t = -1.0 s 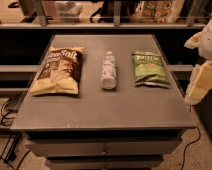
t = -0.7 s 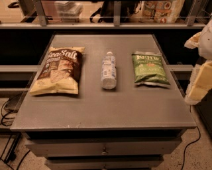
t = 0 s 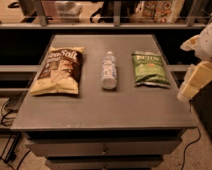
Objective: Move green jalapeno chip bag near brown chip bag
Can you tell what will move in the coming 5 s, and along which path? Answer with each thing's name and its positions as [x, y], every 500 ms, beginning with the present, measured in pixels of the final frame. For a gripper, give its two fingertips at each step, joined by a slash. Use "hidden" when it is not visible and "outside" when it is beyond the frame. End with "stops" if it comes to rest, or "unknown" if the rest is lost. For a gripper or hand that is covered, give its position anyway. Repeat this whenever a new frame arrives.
green jalapeno chip bag: [150, 70] [150, 70] [150, 70] [150, 70] [150, 70] [152, 69] [155, 65] [150, 49] [142, 29] [130, 31] [117, 32]
robot gripper: [181, 98]/[182, 47] [164, 93]/[168, 49] [152, 90]/[159, 51] [146, 88]/[154, 53] [145, 87]/[153, 58] [146, 81]/[150, 65] [150, 73]/[151, 69] [147, 58]/[148, 54] [140, 40]/[139, 35] [129, 41]/[128, 36] [118, 42]/[117, 37]

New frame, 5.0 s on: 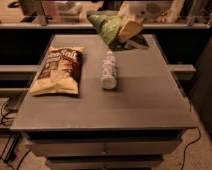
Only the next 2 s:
green jalapeno chip bag: [117, 32] [90, 32] [70, 36] [63, 46] [63, 53]
robot gripper: [118, 42]/[117, 37] [90, 41]/[90, 36] [67, 45]/[67, 40] [58, 53]/[58, 48] [55, 58]/[56, 53]

